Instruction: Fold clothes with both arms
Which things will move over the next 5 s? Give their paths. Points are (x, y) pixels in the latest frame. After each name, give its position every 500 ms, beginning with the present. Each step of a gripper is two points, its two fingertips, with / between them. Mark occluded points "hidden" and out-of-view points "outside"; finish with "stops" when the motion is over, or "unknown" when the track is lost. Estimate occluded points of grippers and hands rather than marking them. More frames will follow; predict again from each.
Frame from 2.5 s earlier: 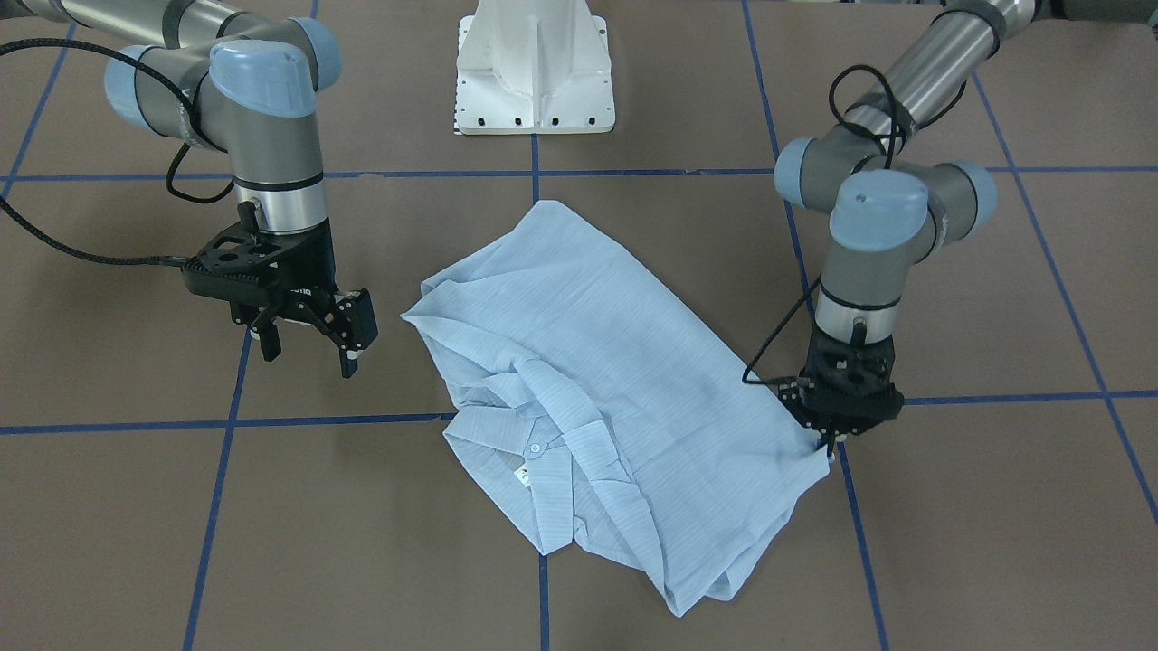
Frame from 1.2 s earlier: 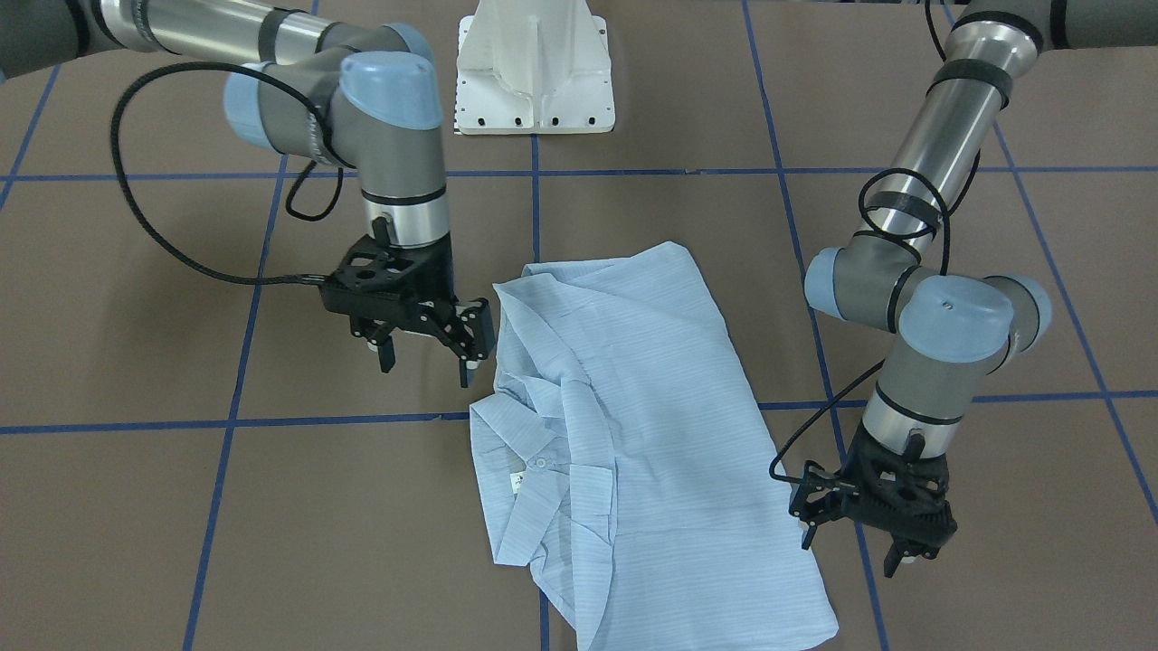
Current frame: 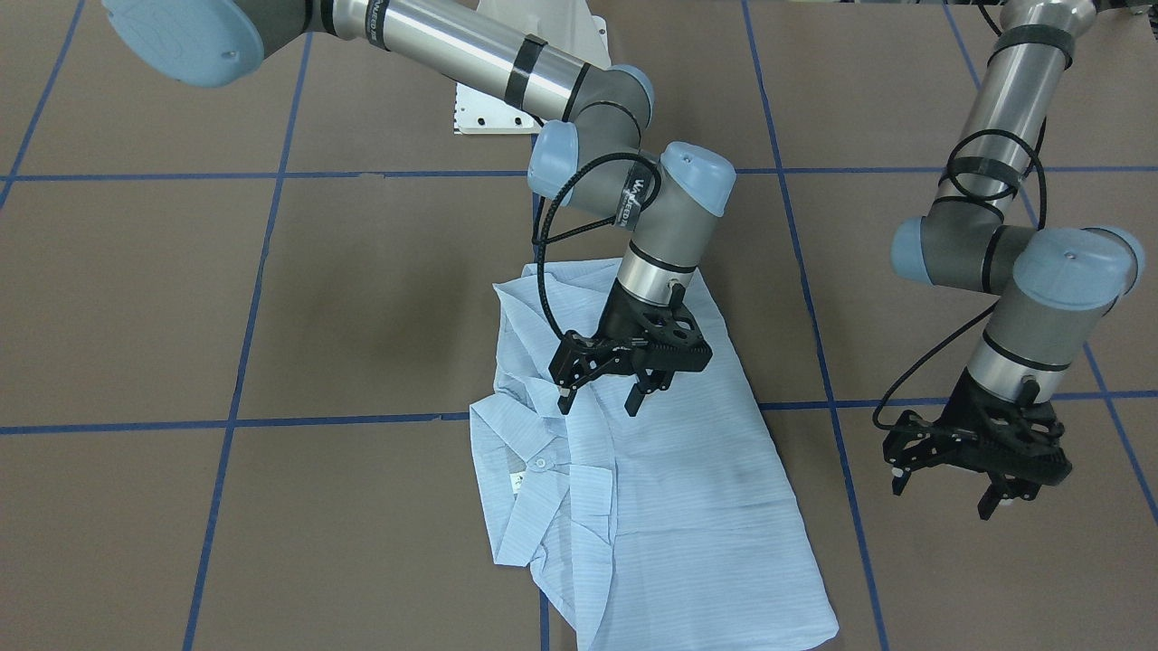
robot's left gripper: (978, 513)/(898, 490) (1012, 493)/(933, 470) (1014, 489)/(936, 467) (1009, 488)/(931, 466) (995, 474)/(918, 451) (901, 364)/(838, 346) (778, 296)/(723, 285) (706, 264)/(652, 264) (701, 263)/(658, 264) (690, 265)/(667, 266) (676, 263)/(675, 263)
robot's right gripper: (625, 413)/(564, 411) (606, 424)/(552, 428) (584, 445)/(533, 455) (487, 459)/(432, 475) (479, 420)/(408, 439) (480, 367)/(409, 373) (472, 358)/(402, 359) (467, 359)/(398, 359) (467, 359)/(398, 359) (467, 358)/(398, 358) (488, 344)/(426, 336)

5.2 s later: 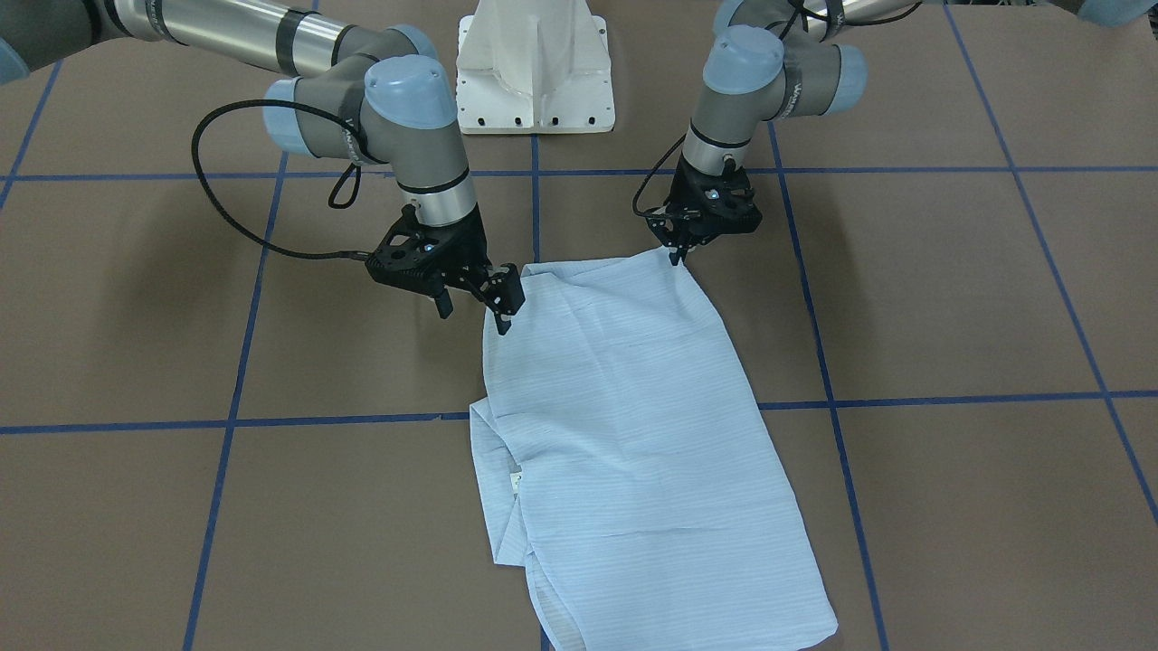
light blue shirt: (642, 461) (642, 461) (642, 461) (642, 461) (638, 454) (610, 412) (582, 370) (568, 350) (573, 358) (578, 365) (584, 386)
robot's left gripper: (676, 263)/(675, 263) (676, 264)/(675, 264) (675, 263)/(674, 263) (675, 262)/(674, 262) (672, 261)/(672, 261) (653, 233)/(652, 233) (617, 170)/(616, 170) (594, 110)/(593, 110) (605, 115)/(604, 115) (652, 184)/(651, 184) (705, 292)/(704, 292)
robot's right gripper: (503, 331)/(448, 316) (538, 292)/(498, 268) (550, 286)/(514, 260) (556, 292)/(526, 267) (541, 285)/(539, 283) (505, 259)/(504, 259) (470, 188)/(469, 188) (473, 149)/(473, 148) (492, 167)/(492, 166) (520, 234)/(519, 233) (569, 355)/(568, 355)

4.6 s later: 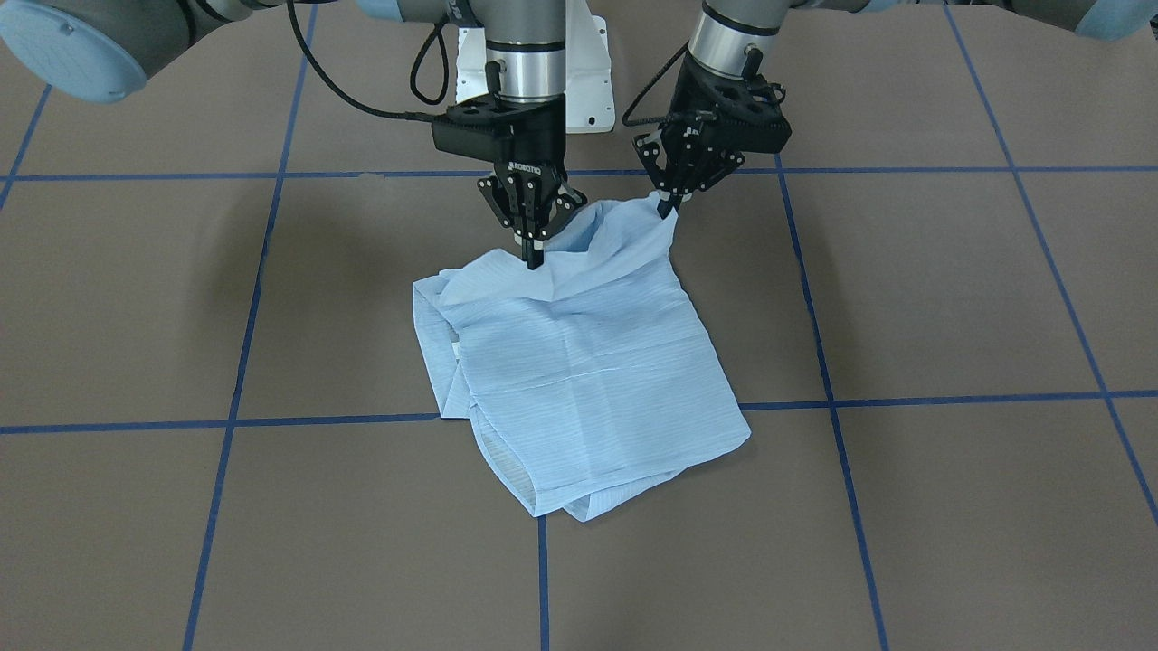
light blue shirt: (579, 367) (586, 394) (592, 402) (598, 409) stops
robot's left gripper: (666, 216)/(665, 216) (716, 326)/(715, 326) (738, 428)/(737, 428) (753, 449)/(751, 450) (786, 446)/(738, 443) (820, 405)/(748, 393) (895, 363)/(814, 341) (1136, 340)/(1041, 305) outside/(1145, 257) outside outside
robot's right gripper: (533, 267)/(533, 267) (578, 383)/(577, 383) (575, 434)/(574, 434) (570, 452)/(569, 451) (605, 461)/(560, 446) (618, 450)/(546, 426) (572, 443)/(495, 418) (355, 428)/(261, 419) (31, 336)/outside outside outside

